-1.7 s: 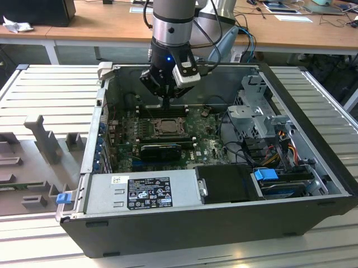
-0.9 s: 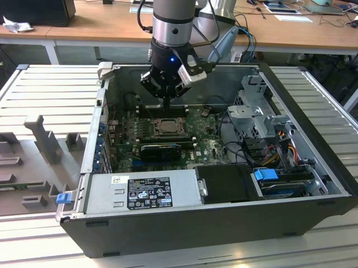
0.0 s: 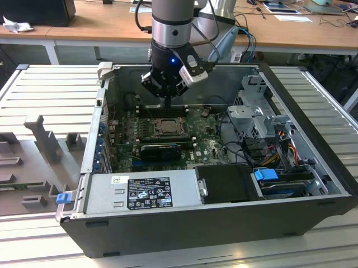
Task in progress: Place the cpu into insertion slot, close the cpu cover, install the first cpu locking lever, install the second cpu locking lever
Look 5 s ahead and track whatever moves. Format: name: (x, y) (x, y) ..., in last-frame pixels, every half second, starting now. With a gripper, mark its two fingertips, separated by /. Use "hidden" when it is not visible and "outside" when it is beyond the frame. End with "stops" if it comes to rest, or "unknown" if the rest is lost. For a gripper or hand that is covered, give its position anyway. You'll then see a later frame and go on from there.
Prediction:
gripper: (167, 108)/(167, 108) (166, 107)/(166, 107) (161, 107)/(161, 107) (157, 107)/(157, 107) (150, 108)/(149, 108) (143, 109)/(143, 109) (138, 108)/(138, 108) (138, 107)/(138, 107) (139, 105)/(138, 105) (142, 105)/(141, 105) (147, 105)/(147, 105)

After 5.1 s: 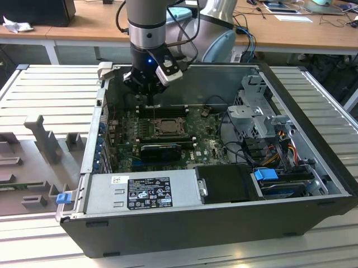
first metal CPU locking lever: (154, 111) (162, 113) (166, 114) (166, 114) (166, 114) (166, 114) (166, 114) (166, 114) (167, 116) stops
gripper: (149, 105)/(149, 105) (156, 105)/(155, 105) (160, 105)/(160, 105) (160, 103)/(160, 103) (161, 106)/(161, 106) (164, 107)/(164, 107) (167, 110)/(167, 110) (168, 111)/(168, 111) (171, 112)/(171, 112) (172, 114)/(172, 114) (173, 115)/(173, 115)

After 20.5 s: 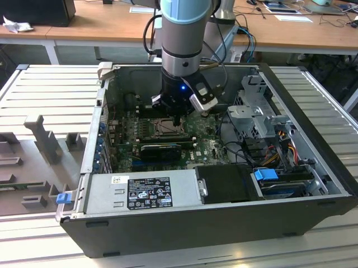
gripper: (176, 124)/(176, 124) (176, 123)/(176, 123) (177, 124)/(176, 124) (174, 126)/(174, 126) (172, 129)/(172, 129) (163, 132)/(163, 132) (160, 133)/(159, 133) (159, 135)/(159, 135) (156, 136)/(155, 136) stops

